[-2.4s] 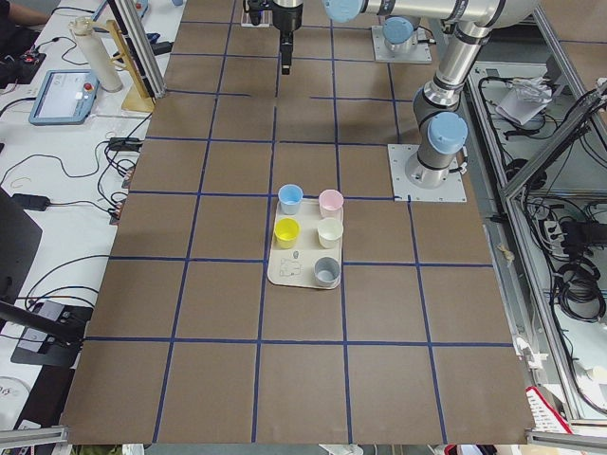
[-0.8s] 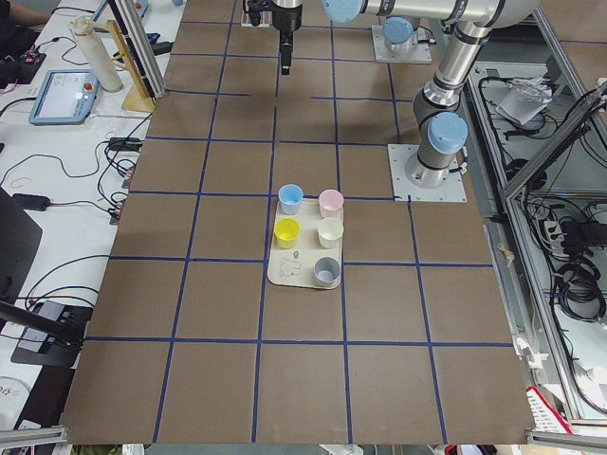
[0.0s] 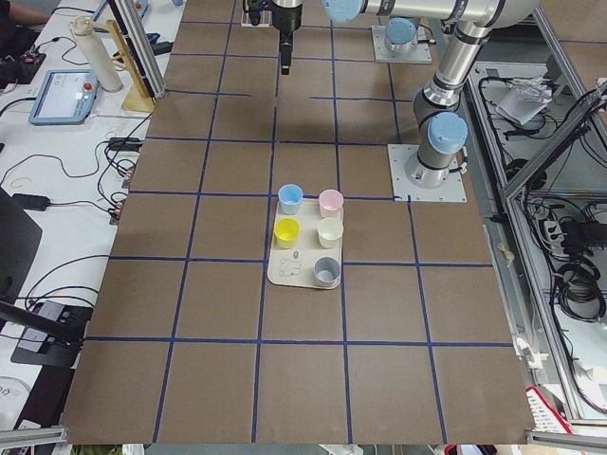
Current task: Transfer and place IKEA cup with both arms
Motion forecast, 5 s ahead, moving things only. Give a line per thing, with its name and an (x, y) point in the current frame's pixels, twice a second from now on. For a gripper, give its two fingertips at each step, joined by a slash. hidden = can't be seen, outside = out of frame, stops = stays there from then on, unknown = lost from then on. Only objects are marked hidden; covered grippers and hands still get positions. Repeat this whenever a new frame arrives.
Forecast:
robot's left gripper: (285, 74)/(285, 55) (285, 74)/(285, 55) (285, 74)/(285, 54) (283, 72)/(281, 47) (283, 64)/(275, 33) (287, 44)/(276, 16) (295, 27)/(283, 1) (294, 18)/outside (295, 18)/outside (292, 11)/outside (289, 4)/outside

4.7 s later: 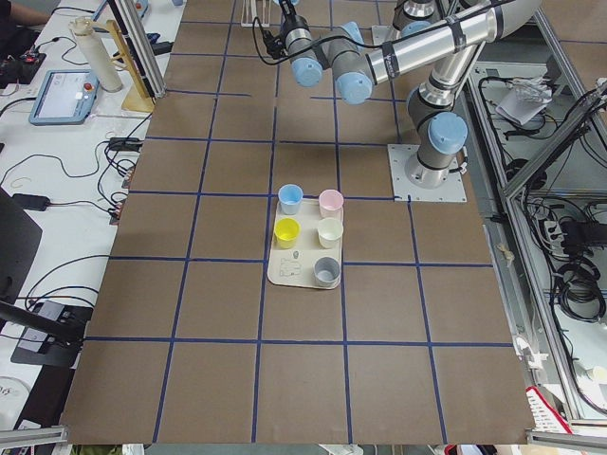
light blue cup: hidden hidden hidden hidden (283, 23) hidden hidden (294, 169) hidden hidden hidden
robot's left gripper: (291, 9)/outside (288, 2)/outside outside (288, 8)/(287, 6) (286, 41)/(286, 40) (289, 104)/(288, 102) (298, 148)/(298, 146) (294, 170)/(294, 169) (286, 212)/(286, 210) (275, 253)/(276, 252) (276, 271)/(277, 269)

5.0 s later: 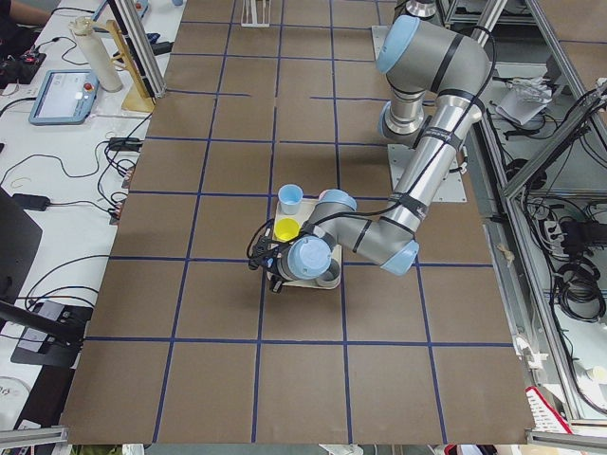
robot's left gripper: (276, 271)/(277, 269) (277, 273)/(277, 272) (276, 276)/(277, 274) (276, 277)/(278, 273) (268, 280)/(277, 256) (258, 231)/(268, 201) (254, 148)/(262, 123) (264, 97)/(266, 75) (276, 73)/(276, 54) stops

